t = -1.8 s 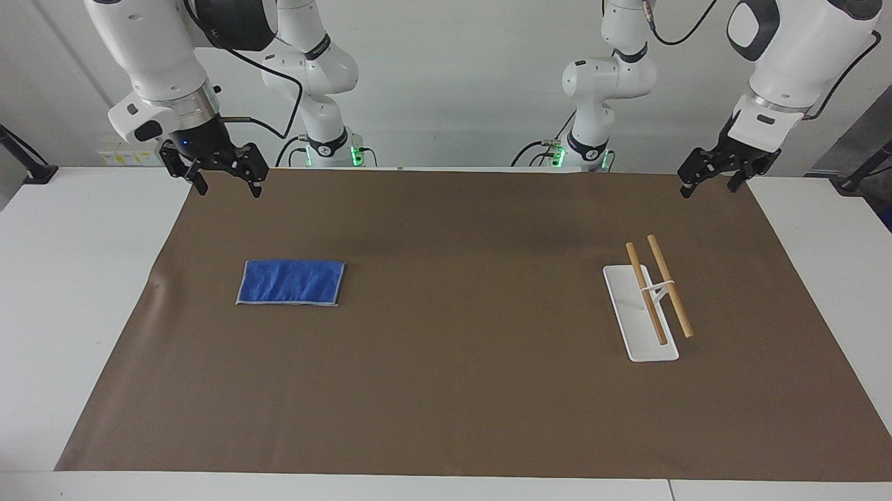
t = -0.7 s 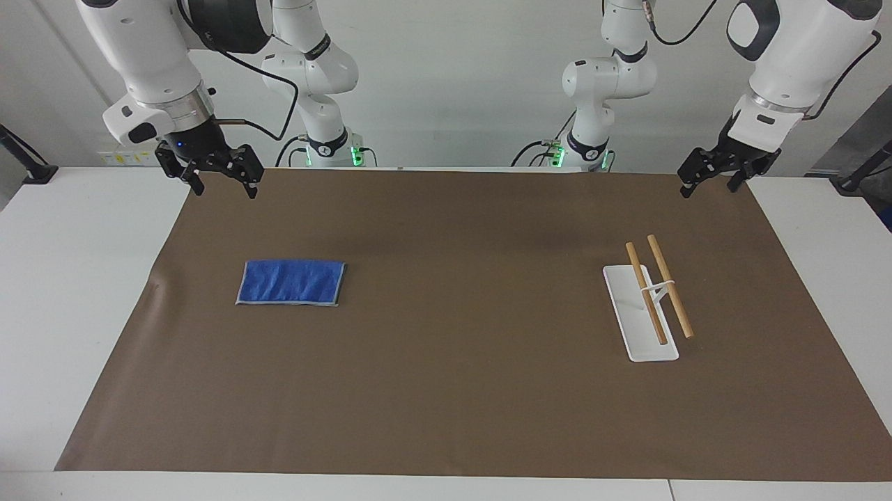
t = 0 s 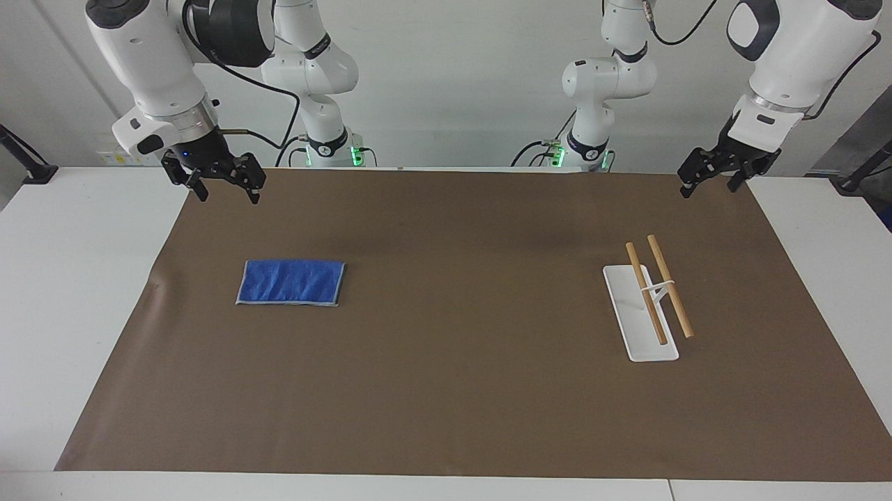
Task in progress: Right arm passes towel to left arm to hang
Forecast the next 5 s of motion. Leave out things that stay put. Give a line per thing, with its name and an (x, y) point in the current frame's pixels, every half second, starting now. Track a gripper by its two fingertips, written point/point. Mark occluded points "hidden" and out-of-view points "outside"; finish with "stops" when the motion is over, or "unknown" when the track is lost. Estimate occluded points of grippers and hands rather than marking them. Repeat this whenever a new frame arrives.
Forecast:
blue towel: (291, 283) (291, 283) (291, 283) (291, 283) (296, 285) (301, 288) (306, 284) (325, 277) (379, 261) (413, 248) (471, 229)
robot's left gripper: (687, 194)/(731, 188) (687, 194)/(731, 188) (687, 194)/(731, 188) (687, 194)/(731, 188) (687, 194)/(731, 188) (687, 194)/(731, 188) (687, 194)/(731, 188) (686, 194)/(729, 188) (654, 191)/(698, 187) (582, 197)/(610, 184) (545, 212)/(549, 194)
robot's right gripper: (208, 206)/(256, 208) (237, 250)/(279, 249) (253, 286)/(291, 284) (259, 283)/(295, 282) (270, 284)/(288, 284) (276, 282)/(278, 282) (281, 273)/(282, 273) (320, 265)/(322, 265) (370, 251)/(371, 251) (421, 233)/(422, 234) (452, 227)/(452, 227)

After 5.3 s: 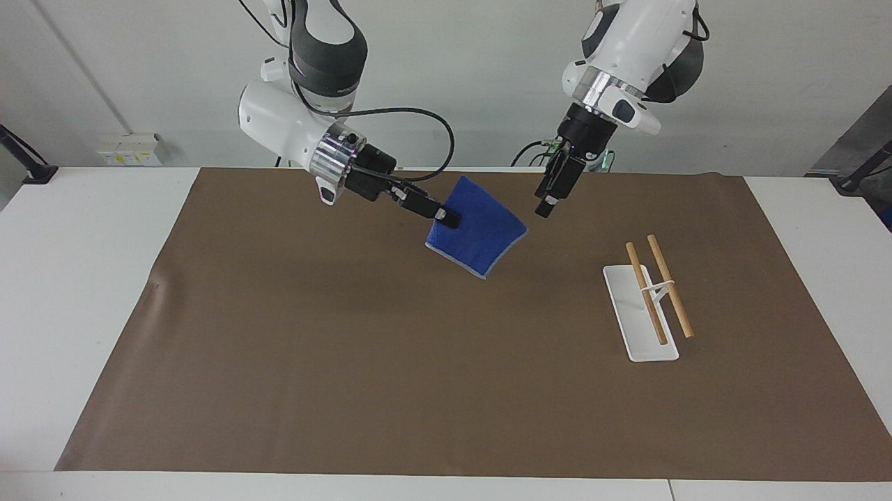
blue towel: (477, 227) (479, 222) (481, 220) (485, 224) (487, 225) (532, 252) (635, 280) (658, 288) (672, 287) (693, 284) (680, 292)
robot's left gripper: (541, 220)/(533, 203) (526, 227)/(518, 210) (519, 228)/(512, 215) (518, 226)/(518, 226) (532, 232)/(532, 232) (594, 255)/(594, 255) (679, 262)/(679, 261) (704, 265)/(703, 264) (721, 276)/(721, 275) (753, 261)/(753, 260) (737, 278)/(737, 277)
robot's right gripper: (456, 223)/(456, 224) (456, 221)/(456, 221) (459, 220)/(459, 220) (467, 223)/(467, 223) (465, 223)/(464, 227) (387, 255)/(410, 260) (302, 262)/(340, 270) (276, 230)/(318, 240) (226, 202)/(269, 212) (207, 191)/(253, 199) (204, 187)/(252, 193)

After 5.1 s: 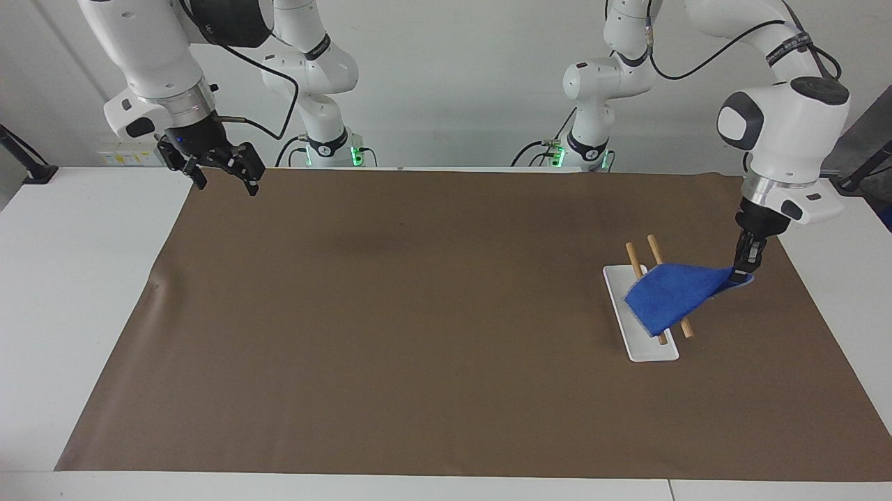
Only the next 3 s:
blue towel: (677, 294) (669, 299) (667, 300) (657, 301) stops
robot's left gripper: (735, 282)/(735, 282) (729, 308)/(729, 307) (742, 315)/(739, 301) (745, 297)/(744, 282) (713, 241)/(725, 230) (700, 205)/(719, 201) (688, 207)/(731, 201)

